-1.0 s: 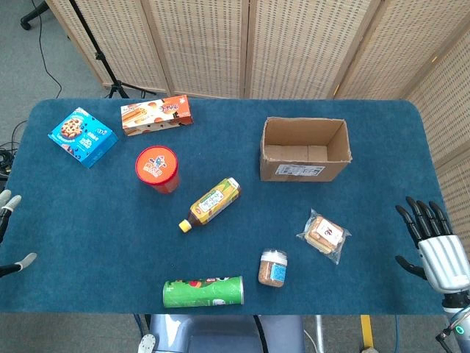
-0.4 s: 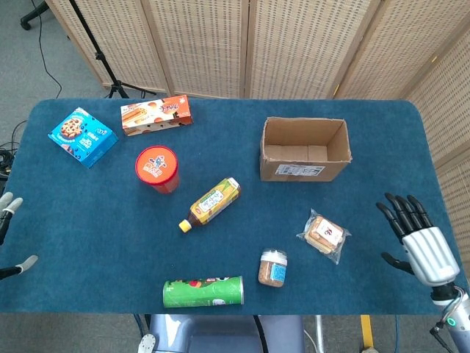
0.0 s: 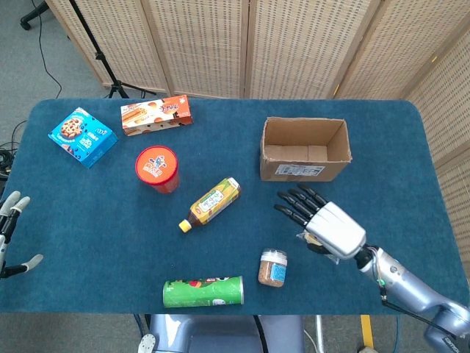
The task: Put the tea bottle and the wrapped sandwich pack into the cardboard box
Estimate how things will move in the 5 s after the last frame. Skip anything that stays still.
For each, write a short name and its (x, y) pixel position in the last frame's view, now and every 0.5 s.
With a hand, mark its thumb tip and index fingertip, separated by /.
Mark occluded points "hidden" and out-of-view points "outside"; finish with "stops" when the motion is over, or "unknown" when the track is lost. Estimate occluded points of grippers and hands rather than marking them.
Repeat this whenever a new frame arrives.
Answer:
yellow-capped tea bottle: (212, 204) (212, 204) (212, 204) (212, 204) (217, 201) (237, 184) (279, 133) (291, 133) (288, 138) (287, 142) (287, 143)
left hand: (42, 256)/(29, 199) (36, 253)/(19, 195) (31, 249)/(13, 191) (29, 247)/(10, 190) (31, 247)/(14, 190) (38, 249)/(23, 192) stops
right hand: (308, 246)/(275, 207) (243, 219)/(219, 198) (222, 212)/(204, 191) (219, 214)/(201, 195) (228, 209)/(209, 190) (257, 189)/(232, 166) (295, 145)/(280, 117) (306, 148)/(297, 120) (304, 150)/(295, 120) (307, 149)/(297, 110) (316, 170)/(295, 122)

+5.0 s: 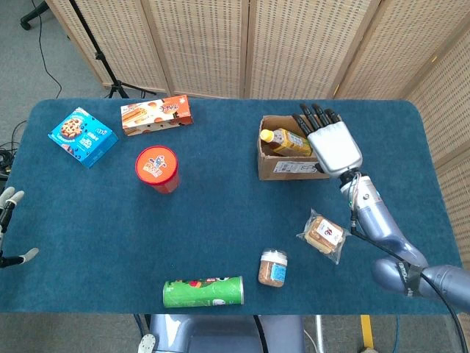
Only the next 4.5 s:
wrapped sandwich pack: (324, 235) (324, 235) (324, 235) (324, 237) (321, 240) (314, 154) (306, 125) (310, 136) (318, 144) (318, 145)
left hand: (38, 249)/(23, 193) (43, 250)/(30, 193) (46, 249)/(34, 193) (46, 249)/(35, 193) (46, 249)/(34, 193) (49, 249)/(40, 193) (46, 249)/(35, 193) stops
right hand: (316, 165)/(294, 115) (325, 230)/(309, 213) (321, 243)/(303, 224) (319, 246)/(304, 232) (318, 248)/(302, 235) (327, 173)/(303, 133) (314, 143)/(303, 101) (314, 151)/(303, 108) (324, 157)/(313, 103) (366, 194)/(358, 141)

